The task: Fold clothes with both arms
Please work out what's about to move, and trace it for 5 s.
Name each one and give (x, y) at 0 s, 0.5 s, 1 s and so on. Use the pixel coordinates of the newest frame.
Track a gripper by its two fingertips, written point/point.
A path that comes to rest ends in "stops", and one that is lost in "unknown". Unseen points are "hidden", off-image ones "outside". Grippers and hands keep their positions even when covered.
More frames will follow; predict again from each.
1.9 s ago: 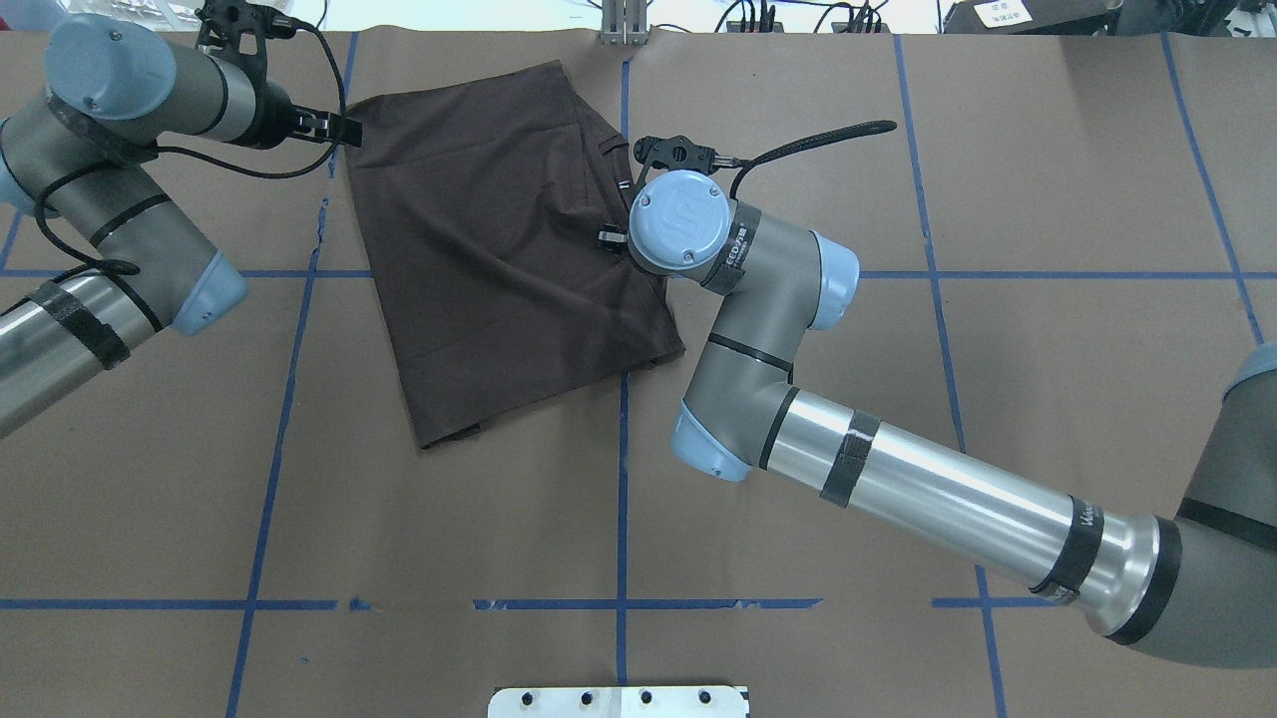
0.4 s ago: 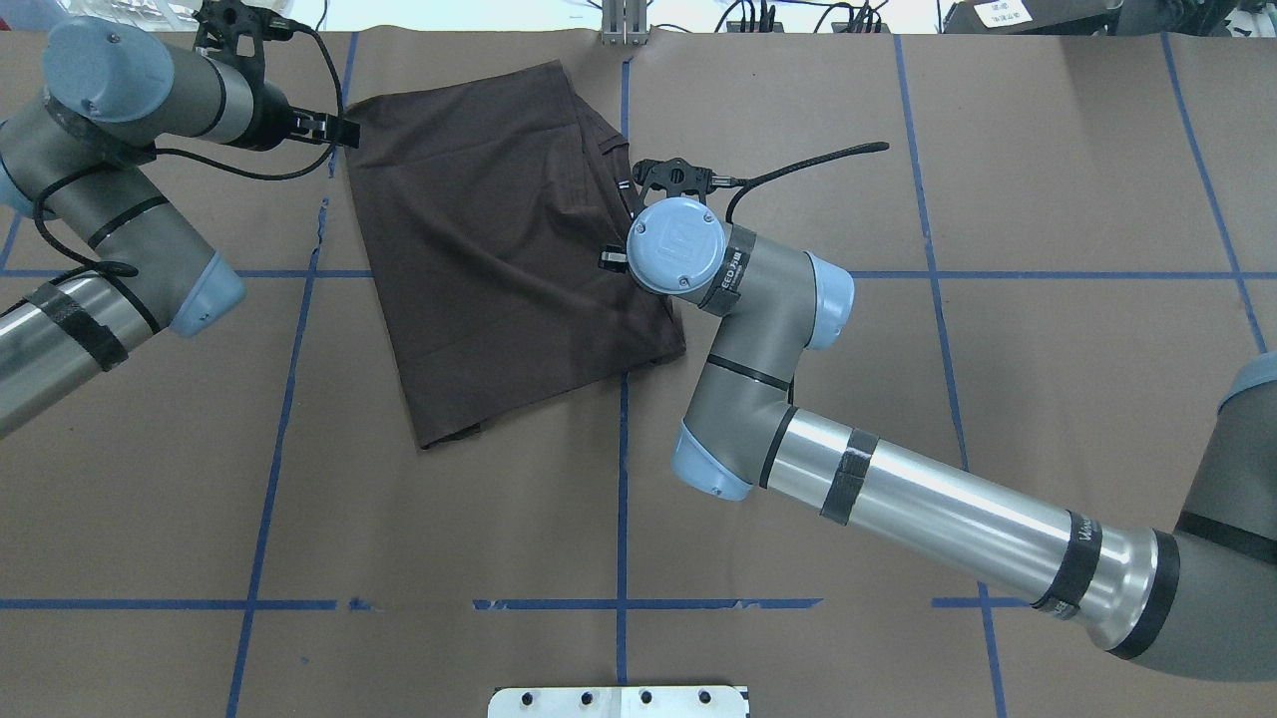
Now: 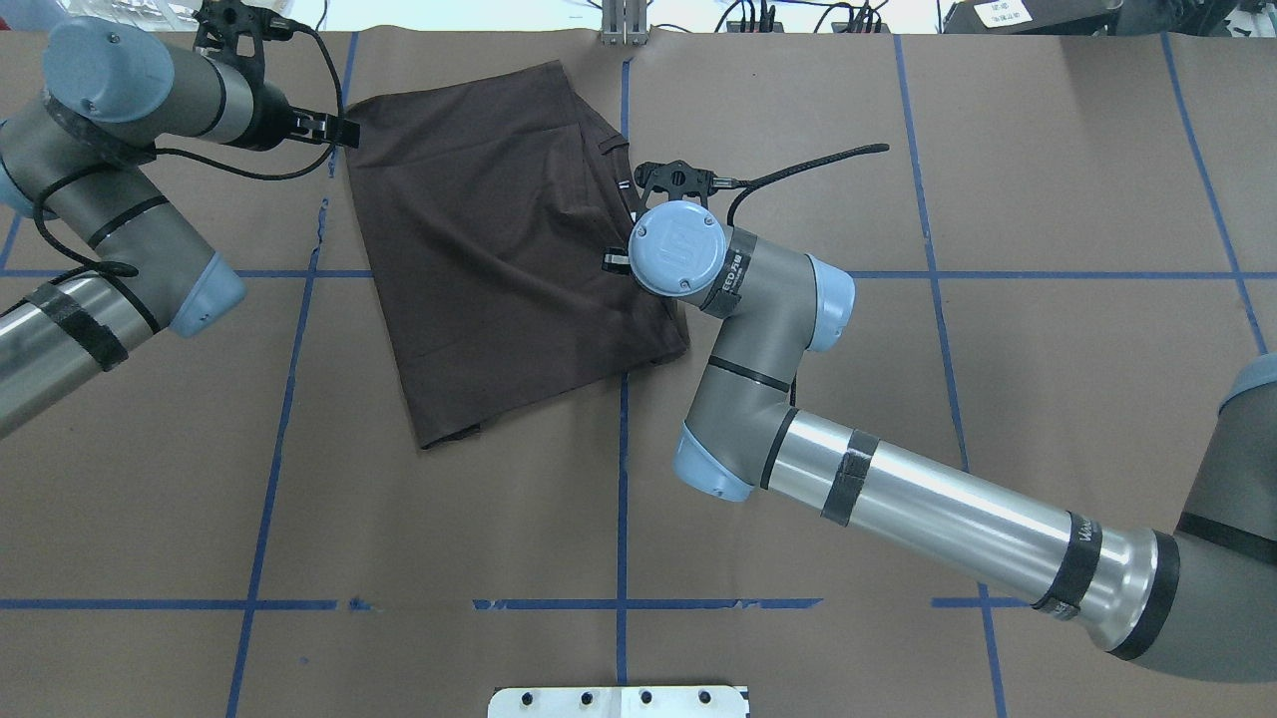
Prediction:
dark brown shirt: (507, 251) (507, 251) (538, 269) (585, 298) (629, 325) stops
robot's right gripper: (644, 269)/(671, 273) (656, 269)/(656, 270) (684, 288)/(684, 288) (743, 374)/(744, 374) (766, 408)/(793, 409) (691, 328)/(760, 330) (694, 304)/(737, 306) (703, 308)/(738, 310) (721, 309)/(725, 310) (730, 304)/(730, 304) (736, 322)/(749, 323)

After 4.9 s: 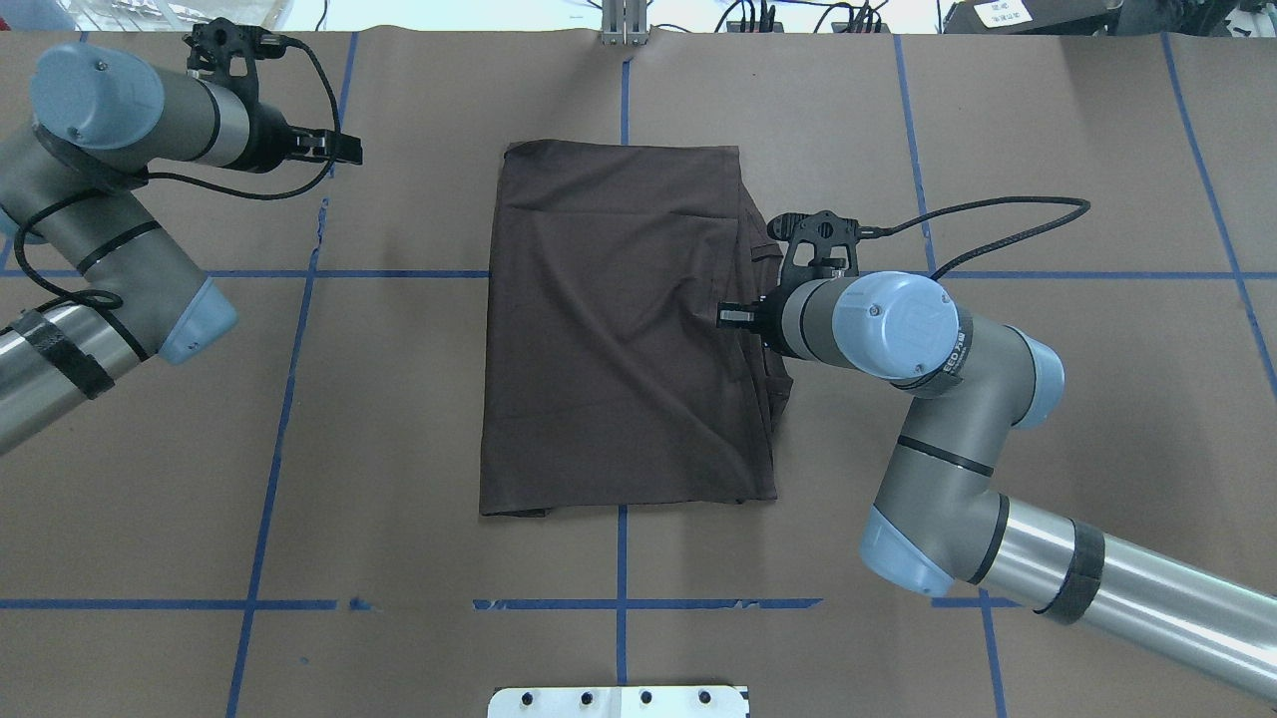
robot's left gripper: (296, 151)/(361, 157) (297, 153)/(362, 159) (297, 154)/(362, 159) (297, 154)/(362, 159) (297, 154)/(361, 159) (297, 154)/(361, 159) (297, 153)/(362, 158) (298, 154)/(363, 158) (326, 175)/(390, 179) (404, 327)/(465, 316) (463, 455)/(496, 442)
robot's right gripper: (742, 318)/(749, 319) (710, 339)/(752, 344) (710, 336)/(731, 339) (714, 331)/(738, 333) (715, 329)/(747, 332) (725, 329)/(732, 330) (743, 317)/(744, 317) (751, 327)/(761, 328) (728, 339)/(784, 341) (758, 369)/(830, 385) (757, 375)/(829, 395)

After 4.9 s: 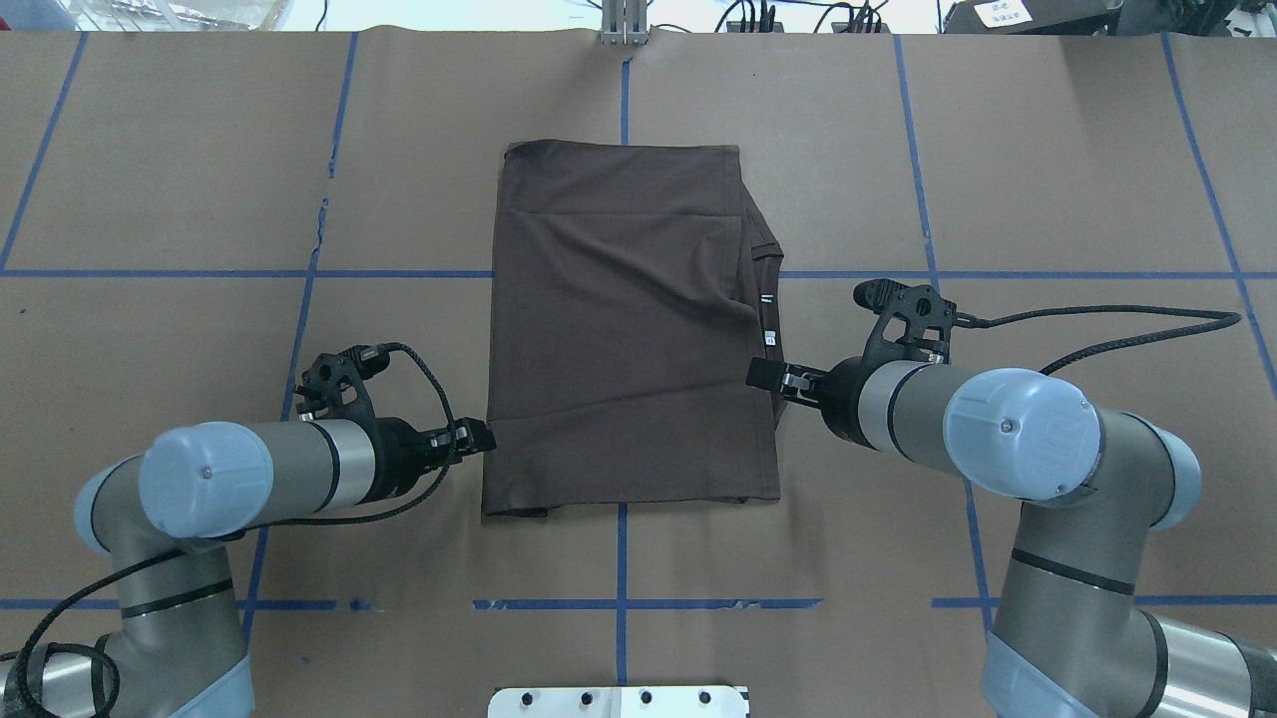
robot's left gripper: (458, 447)/(495, 433) (475, 488)/(507, 475) (481, 499)/(513, 486) (486, 505)/(518, 493) (491, 509)/(519, 497) (504, 504)/(510, 502) stops
robot's right gripper: (757, 375)/(829, 395) (757, 374)/(828, 395) (755, 374)/(827, 394) (755, 373)/(827, 394) (756, 373)/(827, 394) (758, 374)/(827, 396) (728, 403)/(781, 437) (708, 458)/(756, 493) (714, 470)/(760, 504) stops

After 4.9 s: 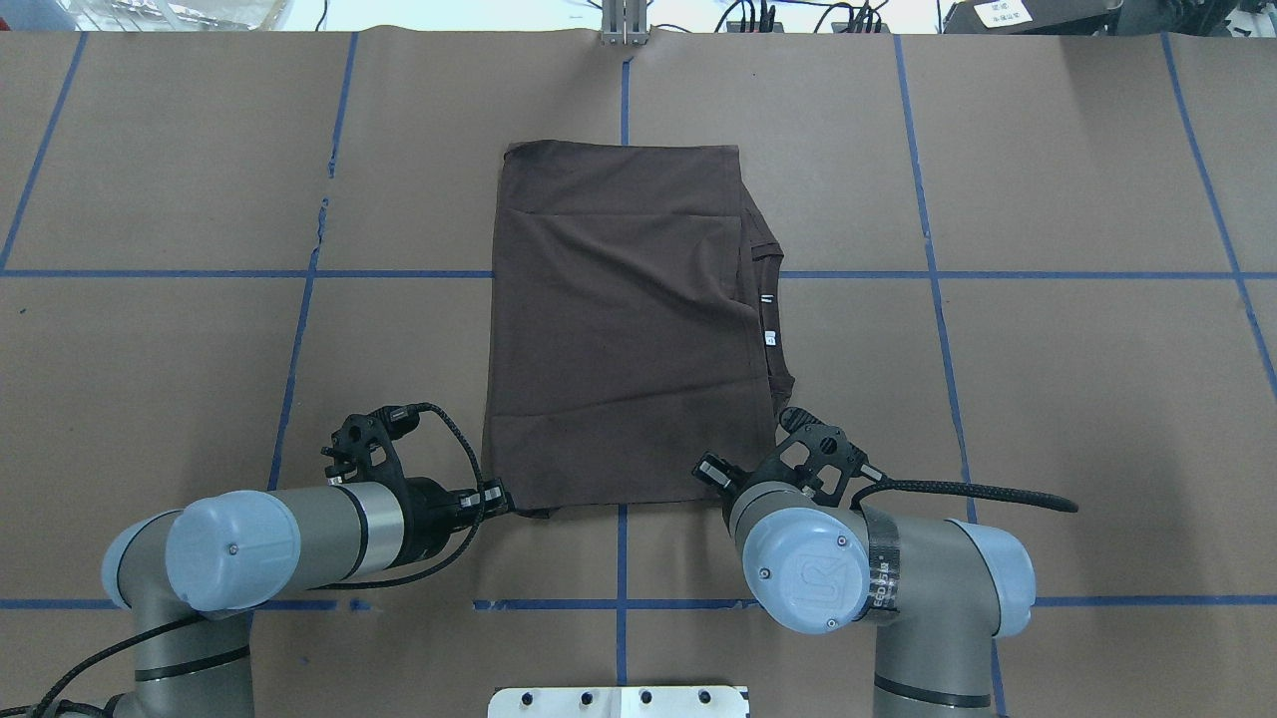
dark brown shirt: (632, 325) (632, 325) (632, 325) (632, 325) (632, 325) (632, 325) (628, 338) (624, 394) (628, 465) (636, 421) (640, 405)
robot's left gripper: (510, 502)/(512, 501) (510, 502)/(512, 501) (509, 502)/(511, 501) (509, 502)/(511, 501) (509, 502)/(511, 501) (509, 502)/(511, 501) (510, 501)/(512, 500) (484, 523)/(486, 522) (455, 588)/(458, 587) (516, 493)/(519, 492) (509, 392)/(512, 391)
robot's right gripper: (721, 469)/(766, 501) (720, 466)/(765, 499) (711, 459)/(756, 491) (712, 459)/(758, 491) (714, 459)/(756, 490) (730, 466)/(733, 468) (723, 455)/(726, 458) (709, 514)/(713, 517) (734, 577)/(738, 581) (752, 479)/(756, 482) (732, 398)/(735, 401)

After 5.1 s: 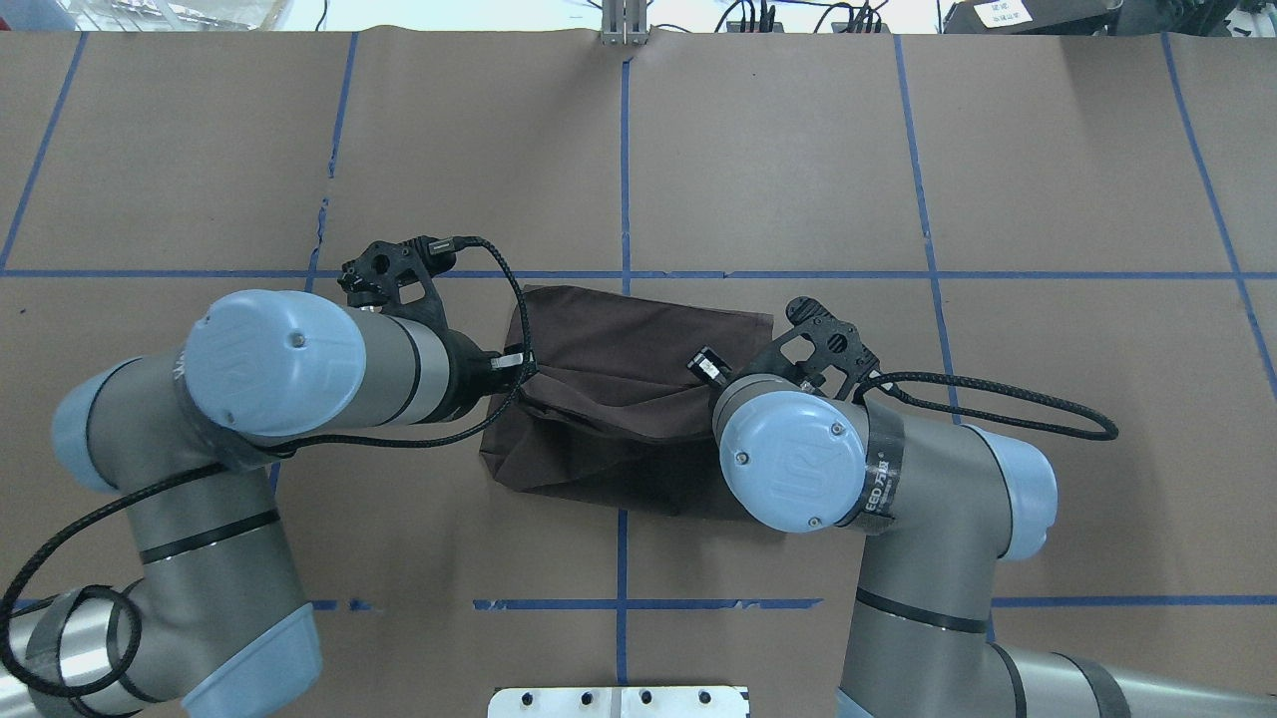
robot's left gripper: (509, 381)/(512, 381) (526, 357)/(528, 356) (529, 339)/(531, 338) (531, 334)/(533, 333) (538, 333)/(540, 332) (538, 333)/(541, 332) (536, 331)/(539, 330) (478, 298)/(531, 295) (435, 289)/(507, 290) stops
robot's right gripper: (735, 389)/(738, 392) (749, 375)/(752, 378) (752, 373)/(755, 375) (756, 370)/(760, 373) (750, 361)/(753, 363) (739, 350)/(742, 352) (746, 343)/(750, 345) (718, 326)/(772, 351) (693, 352)/(764, 373) (726, 342)/(797, 351) (798, 265)/(869, 269)

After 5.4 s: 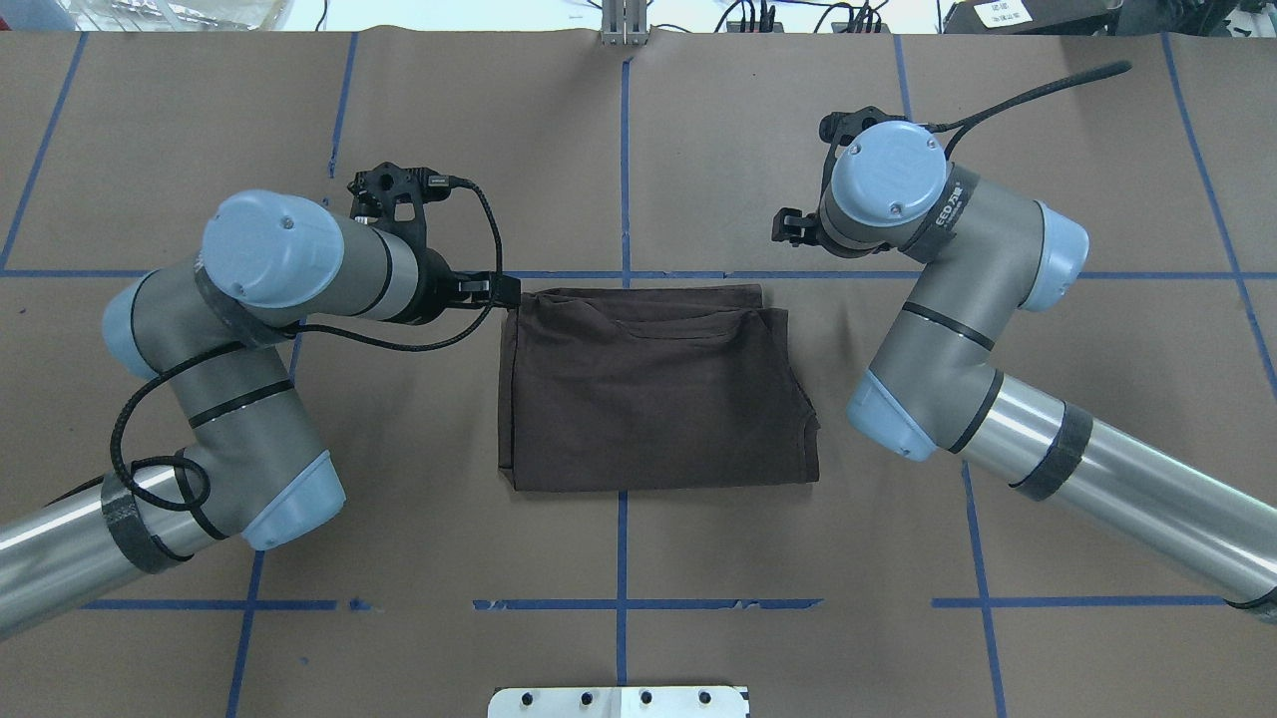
dark brown shirt: (654, 391) (654, 391) (654, 391) (654, 391) (654, 391) (645, 396) (624, 406) stops
robot's left gripper: (444, 308)/(514, 307) (481, 409)/(544, 401) (524, 460)/(557, 454) (516, 464)/(547, 458) (513, 465)/(541, 460) (522, 462)/(523, 462) (479, 473)/(480, 473) (441, 477)/(490, 472) (320, 393)/(403, 400) (76, 270)/(164, 299) outside
robot's right gripper: (795, 237)/(868, 243) (785, 235)/(859, 242) (787, 236)/(861, 242) (788, 237)/(862, 243) (792, 239)/(866, 245) (794, 240)/(869, 246) (795, 240)/(869, 247) (797, 250)/(872, 256) (934, 246)/(1014, 236) (1175, 233)/(1256, 208) outside

